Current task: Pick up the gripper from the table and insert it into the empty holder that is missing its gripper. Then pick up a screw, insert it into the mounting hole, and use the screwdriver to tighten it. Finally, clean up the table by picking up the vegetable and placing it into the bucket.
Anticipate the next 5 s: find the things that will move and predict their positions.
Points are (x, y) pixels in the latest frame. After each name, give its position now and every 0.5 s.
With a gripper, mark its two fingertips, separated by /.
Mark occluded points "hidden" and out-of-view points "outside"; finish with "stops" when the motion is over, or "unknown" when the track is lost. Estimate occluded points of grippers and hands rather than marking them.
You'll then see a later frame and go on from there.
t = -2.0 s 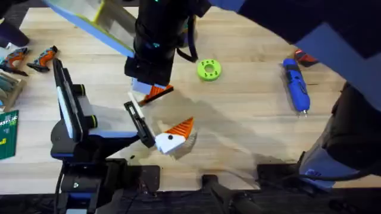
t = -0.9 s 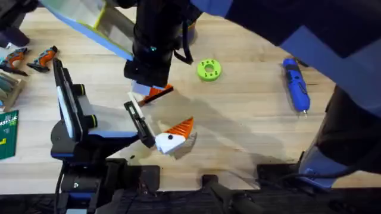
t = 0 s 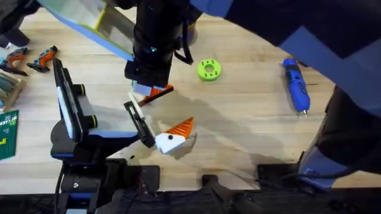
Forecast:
small black screw: hidden hidden hidden (145, 92) (145, 92) (145, 92) (145, 92) (145, 92) (153, 107) stops
robot's left gripper: (175, 90)/(193, 118) (175, 90)/(193, 118) (175, 90)/(193, 117) (175, 90)/(193, 118) (175, 90)/(193, 118) (175, 90)/(193, 118) (175, 90)/(193, 118) (175, 90)/(193, 118) (184, 103)/(184, 103) stops
robot's right gripper: (145, 86)/(145, 86) (145, 89)/(145, 89) (143, 102)/(149, 77) (179, 30)/(200, 8) (236, 49)/(260, 43) (260, 60)/(287, 58) (261, 61)/(287, 59) (261, 61)/(287, 59) (264, 67)/(291, 65) (286, 72)/(320, 76) (290, 75)/(324, 79)

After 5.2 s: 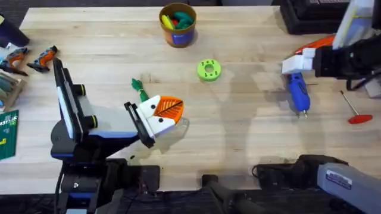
blue electric screwdriver: (296, 86) (296, 86) (296, 86) (295, 86) (293, 80) (287, 48) (270, 11) (242, 6) (214, 5) (188, 22) (162, 38)
robot's right gripper: (289, 71)/(321, 73) (286, 75)/(315, 75) (280, 77)/(306, 76) (285, 77)/(296, 76) (291, 77)/(291, 77) (288, 29)/(288, 29) outside outside outside outside outside

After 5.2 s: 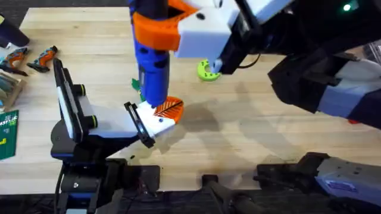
blue electric screwdriver: (151, 45) (138, 46) (136, 49) (136, 49) (137, 52) (137, 52) (137, 52) (137, 53) (137, 53) (140, 41) (169, 27)
robot's right gripper: (128, 10)/(128, 10) (117, 35)/(117, 35) (117, 39)/(117, 39) (117, 40)/(117, 40) (118, 43)/(118, 43) (118, 43)/(118, 43) (118, 43)/(118, 43) (118, 45)/(118, 45) (118, 45)/(118, 45) (117, 39)/(117, 39) outside

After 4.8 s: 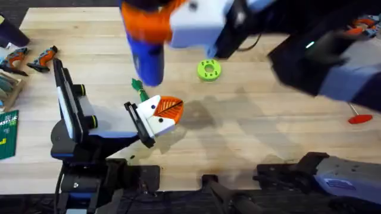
blue electric screwdriver: (145, 24) (205, 31) (266, 40) (257, 64) (255, 61) stops
small black screw: (153, 107) (153, 107) (153, 107) (152, 105) (145, 95) (126, 80) (94, 62) hidden hidden hidden hidden
robot's left gripper: (184, 103)/(184, 103) (184, 103)/(184, 103) (184, 103)/(184, 103) (184, 103)/(184, 103) (175, 90)/(193, 117) (157, 75)/(182, 95) (122, 57)/(155, 64) (125, 53)/(153, 52) (123, 78)/(152, 68) (133, 94)/(155, 81) (143, 90)/(143, 90)
robot's right gripper: outside (193, 6)/(193, 6) (249, 37)/(249, 37) (244, 67)/(243, 60) (244, 67)/(244, 42) (247, 8)/outside (282, 27)/(325, 16) (264, 70)/(297, 65) (264, 69)/(297, 63) (264, 71)/(297, 65) (264, 73)/(296, 68)

